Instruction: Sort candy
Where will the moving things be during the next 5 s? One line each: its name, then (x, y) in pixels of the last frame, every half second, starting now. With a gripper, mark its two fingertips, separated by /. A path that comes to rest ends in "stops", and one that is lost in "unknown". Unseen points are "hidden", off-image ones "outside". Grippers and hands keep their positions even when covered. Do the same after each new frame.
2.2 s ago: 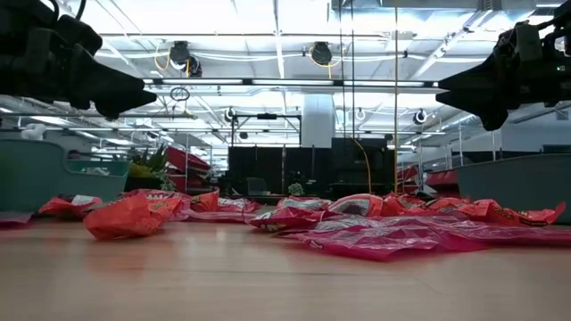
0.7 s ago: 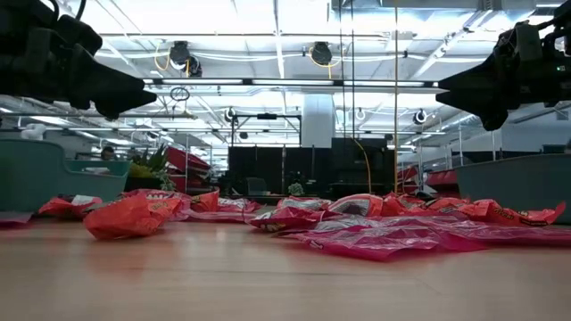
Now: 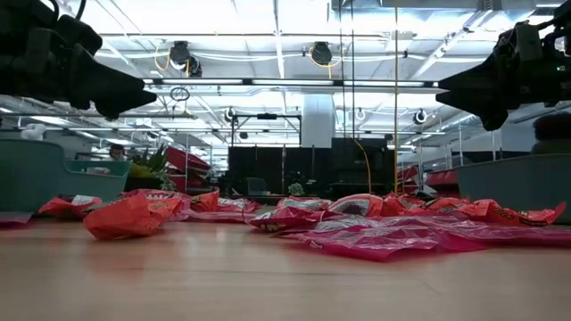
teal plastic basket: (46, 178) (46, 178) (46, 178) (46, 178) (46, 178) (46, 178) (46, 178) (46, 178) (46, 178) (46, 171) (46, 152)
robot's left gripper: (156, 99)/(143, 87) (157, 98)/(144, 86) (158, 88)/(146, 69) (160, 71)/(154, 48) (165, 83)/(170, 65) (141, 110)/(152, 105) (134, 118)/(143, 115) (114, 134)/(124, 133) (107, 141)/(112, 140) (102, 160)/(104, 164) (96, 170)/(96, 170)

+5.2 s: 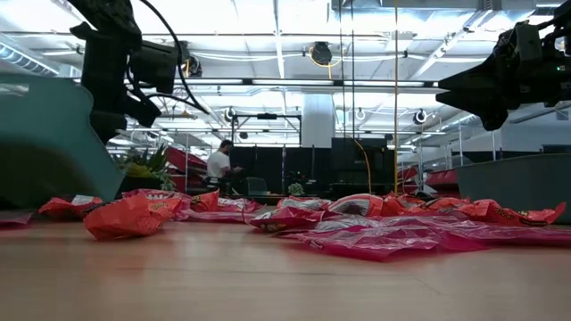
teal plastic basket: (46, 144) (46, 155) (45, 166) (45, 177) (45, 177) (45, 177) (78, 163) (166, 129) (219, 150) (223, 171) (226, 176)
robot's left gripper: (88, 169)/(88, 170) (84, 171)/(85, 171) (93, 166)/(95, 163) (123, 137)/(123, 134) (106, 159)/(103, 158) (90, 170)/(88, 173) (80, 136)/(80, 136) (158, 92)/(158, 92) (221, 128)/(221, 128) (231, 153)/(231, 153) (222, 171)/(222, 171)

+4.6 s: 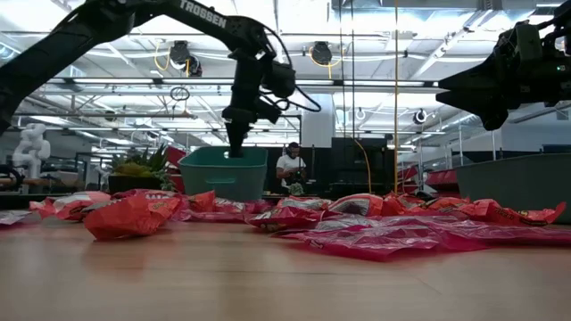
teal plastic basket: (224, 175) (226, 176) (225, 178) (217, 179) (210, 181) stops
robot's left gripper: (234, 154)/(234, 155) (224, 169)/(223, 169) (227, 156)/(226, 156) (224, 158)/(223, 158) (226, 152)/(225, 152) (230, 99)/(231, 98) (221, 84)/(223, 82) (187, 78)/(190, 75) (132, 86)/(137, 85) (81, 73)/(87, 73) (5, 55)/(19, 55)

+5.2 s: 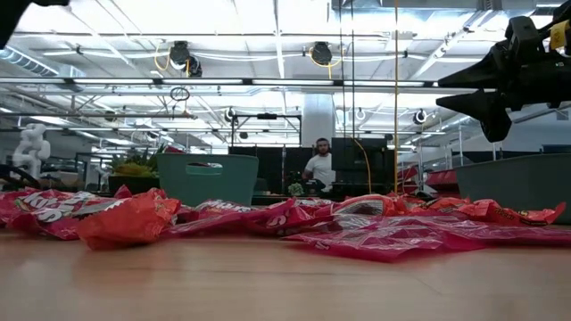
teal plastic basket: (207, 181) (207, 181) (207, 181) (207, 181) (207, 181) (207, 181) (207, 181) (207, 181) (212, 181) (245, 181) (285, 180)
orange plastic basket: hidden hidden hidden hidden hidden (39, 92) (84, 108) (97, 134) (117, 158) (146, 169) (176, 176)
robot's left gripper: outside outside outside outside outside outside (74, 73)/(75, 73) (85, 97)/(86, 97) (111, 130)/(112, 130) (158, 149)/(159, 149) (160, 154)/(160, 154)

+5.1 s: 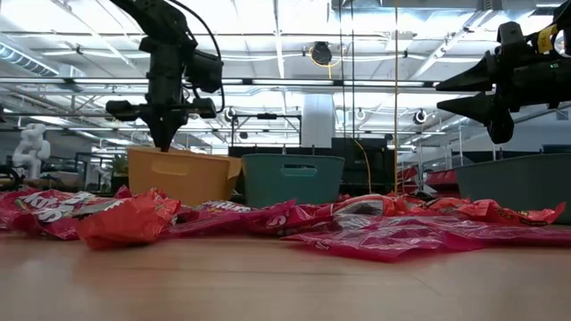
orange plastic basket: (182, 177) (194, 178) stops
gray plastic basket: (521, 186) (521, 186) (521, 186) (521, 186) (521, 186) (521, 186) (521, 186) (521, 186) (521, 186) (521, 186) (512, 179)
robot's left gripper: (161, 155)/(161, 154) (158, 155)/(160, 155) (167, 156)/(170, 156) (164, 149)/(177, 147) (164, 107)/(175, 103) (160, 95)/(170, 91) (163, 92)/(173, 88) stops
robot's right gripper: (435, 89)/(437, 105) (435, 89)/(437, 105) (435, 89)/(437, 105) (435, 89)/(437, 105) (436, 87)/(436, 100) (440, 78)/(440, 78) (439, 100)/(439, 100) (484, 130)/(478, 132) (489, 149)/(474, 152) (486, 188)/(475, 187) (485, 162)/(485, 162)

